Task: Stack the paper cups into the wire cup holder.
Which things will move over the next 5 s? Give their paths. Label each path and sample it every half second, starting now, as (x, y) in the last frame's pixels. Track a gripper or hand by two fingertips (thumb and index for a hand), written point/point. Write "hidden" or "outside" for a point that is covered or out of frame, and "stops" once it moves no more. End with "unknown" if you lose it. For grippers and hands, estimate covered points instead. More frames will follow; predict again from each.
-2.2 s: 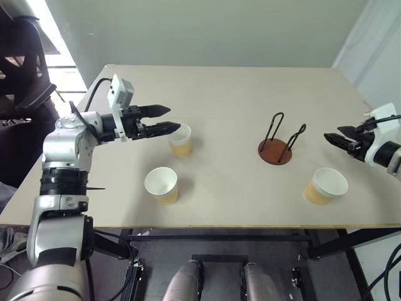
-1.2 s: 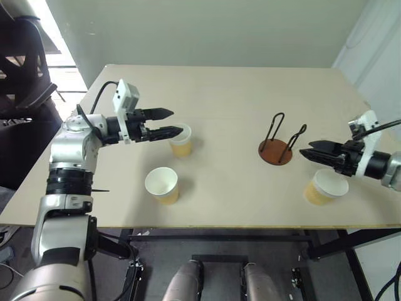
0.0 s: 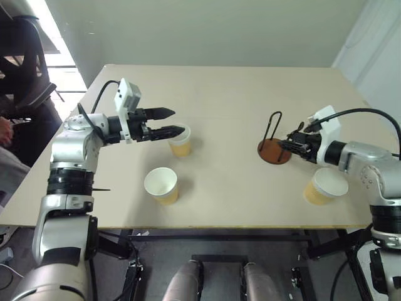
wire cup holder with wooden base: (278, 142) (279, 143) (261, 152) (249, 176) (243, 184) (238, 186) stops
left gripper: (175, 113)/(185, 129) (175, 113)/(185, 129) (175, 113)/(185, 129) (175, 113)/(184, 129) (175, 112)/(184, 128) (175, 111)/(184, 127) (174, 109)/(183, 126) (172, 105)/(181, 125) (171, 101)/(174, 129) (170, 112)/(171, 139) (168, 124)/(169, 149)
right gripper: (287, 135)/(278, 142) (283, 138)/(279, 142) (268, 148)/(266, 151) (257, 174)/(257, 178) (252, 180)/(253, 190) (250, 177)/(252, 197) (265, 152)/(261, 179) (282, 116)/(274, 145) (284, 105)/(276, 136) (289, 107)/(280, 138) (293, 109)/(285, 139)
human hand: (13, 132)/(9, 144) (51, 118)/(48, 128) (40, 120)/(37, 132) (33, 122)/(31, 135) (34, 123)/(31, 136) (34, 123)/(32, 136) (33, 123)/(31, 136) (31, 123)/(28, 136) (28, 123)/(25, 136) (30, 122)/(27, 135) (32, 122)/(29, 134)

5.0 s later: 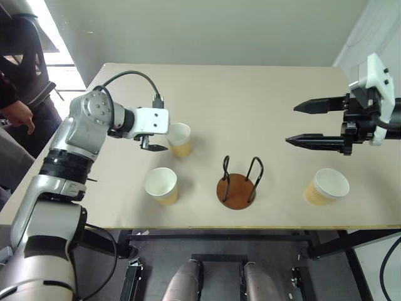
wire cup holder with wooden base: (239, 186) (239, 186) (239, 186) (241, 186) (243, 187) (246, 189) (249, 189) stops
yellow paper cup: (180, 140) (175, 137) (168, 121) (180, 106) (215, 114) (250, 121) (260, 134) (261, 144) (261, 148) (263, 151) (265, 154)
yellow paper cup: (326, 186) (326, 186) (327, 186) (330, 187) (334, 189) (337, 191) (340, 192) stops
yellow paper cup: (162, 185) (162, 185) (162, 185) (163, 185) (166, 186) (169, 187) (171, 187) stops
left gripper: (168, 124)/(169, 149) (167, 133)/(167, 149) (165, 128)/(164, 133) (177, 117)/(174, 121) (209, 123)/(206, 127) (242, 129)/(238, 134) (251, 140)/(246, 144) (252, 148)/(247, 152) (253, 151)/(248, 155) (254, 153)/(249, 158) (256, 155)/(251, 160)
right gripper: (293, 109)/(285, 139) (294, 111)/(285, 141) (297, 115)/(289, 146) (303, 121)/(296, 152) (309, 122)/(304, 153) (316, 123)/(312, 154) (319, 125)/(315, 156) (318, 126)/(315, 157) (318, 126)/(316, 158) (319, 125)/(317, 157) (320, 123)/(318, 156)
human hand: (32, 122)/(29, 134) (33, 122)/(31, 135) (34, 122)/(31, 134) outside outside (13, 143)/(7, 156) outside outside outside outside outside

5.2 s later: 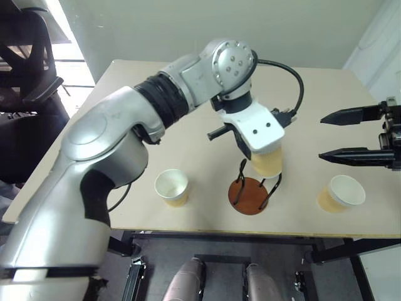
yellow paper cup: (266, 155) (263, 155) (265, 155) (266, 155) (266, 156) (263, 159) (266, 163) (261, 175) (255, 183) (255, 187) (255, 186)
left gripper: (256, 156)/(251, 161) (256, 155)/(247, 161) (270, 151)/(242, 167) (277, 149)/(239, 170) (264, 154)/(245, 164) (253, 159)/(247, 163) (254, 162)/(249, 165) (262, 157)/(242, 165) (272, 147)/(242, 165) (248, 128)/(226, 156) (223, 120)/(209, 151)
right gripper: (320, 122)/(318, 156) (322, 119)/(320, 152) (323, 116)/(321, 150) (325, 115)/(322, 148) (327, 113)/(323, 147) (328, 112)/(324, 146) (328, 113)/(324, 147) (328, 113)/(324, 146) (327, 115)/(321, 145) (325, 142)/(321, 171) (336, 175)/(336, 206)

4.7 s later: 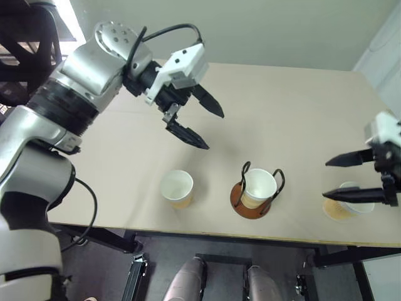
wire cup holder with wooden base: (254, 194) (249, 191) stops
yellow paper cup: (258, 188) (253, 185) stops
yellow paper cup: (349, 201) (342, 195) (339, 193) (337, 173) (318, 124) (283, 137) (276, 145) (269, 153) (263, 161) (258, 168) (254, 175)
yellow paper cup: (177, 189) (173, 187) (172, 186) (171, 187) (169, 188) stops
left gripper: (224, 117)/(209, 149) (222, 122)/(209, 153) (213, 127)/(201, 157) (200, 132)/(190, 161) (197, 133)/(187, 161) (200, 136)/(190, 164) (201, 136)/(191, 164) (202, 136)/(191, 164) (203, 136)/(192, 164) (200, 139)/(186, 166) (196, 142)/(180, 168)
right gripper: (325, 164)/(322, 194) (345, 184)/(348, 217) (336, 193)/(341, 219) (341, 182)/(340, 188) (330, 133)/(321, 143) (296, 145)/(291, 156) (289, 153)/(285, 164) (282, 161)/(278, 171) (274, 169)/(272, 178) (281, 148)/(278, 169) (287, 127)/(285, 160)

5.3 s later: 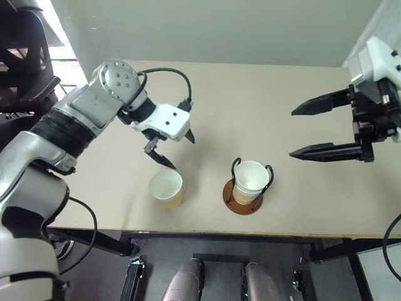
yellow paper cup: (251, 179) (252, 179) (251, 179) (253, 179) (253, 179) (253, 179) (256, 180) (257, 182) stops
yellow paper cup: (167, 188) (167, 188) (167, 189) (168, 188) (167, 188) (169, 180) (190, 155) (242, 128) (256, 151) (259, 157) (256, 156)
left gripper: (194, 144)/(176, 169) (193, 148)/(172, 173) (190, 144)/(168, 169) (187, 156)/(163, 179) (183, 167)/(171, 179) (183, 168)/(181, 171) (204, 142)/(202, 145) (256, 112)/(254, 115) (273, 136)/(269, 139) (277, 144)/(273, 147) (274, 145)/(270, 148)
right gripper: (291, 114)/(289, 154) (297, 115)/(296, 156) (301, 115)/(300, 157) (301, 114)/(301, 154) (299, 117)/(297, 156) (299, 123)/(297, 161) (308, 132)/(310, 172) (321, 137)/(326, 176) (323, 140)/(328, 180) stops

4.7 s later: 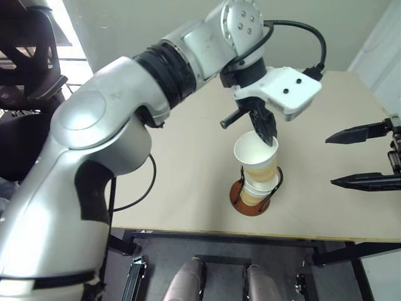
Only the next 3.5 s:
wire cup holder with wooden base: (253, 192) (253, 192) (252, 192) (251, 190) (250, 189) (245, 185) (240, 184) (241, 186)
yellow paper cup: (257, 186) (256, 186) (255, 186) (255, 185) (254, 183) (249, 179) (243, 179) (244, 180)
yellow paper cup: (259, 181) (259, 181) (258, 181) (257, 179) (256, 178) (251, 175) (244, 174) (245, 176)
yellow paper cup: (257, 156) (256, 159) (256, 164) (257, 167) (257, 171) (252, 170) (245, 170) (247, 171)
left gripper: (276, 143)/(272, 147) (274, 147)/(270, 150) (267, 147)/(265, 151) (235, 124)/(241, 134) (203, 102)/(216, 117) (176, 97)/(195, 110) (167, 95)/(188, 106) (167, 100)/(187, 108)
right gripper: (325, 142)/(330, 182) (326, 142)/(330, 182) (325, 141)/(328, 178) (320, 125)/(313, 153) (314, 110)/(298, 127) (311, 113)/(289, 120) (316, 118)/(293, 121) (316, 114)/(293, 117)

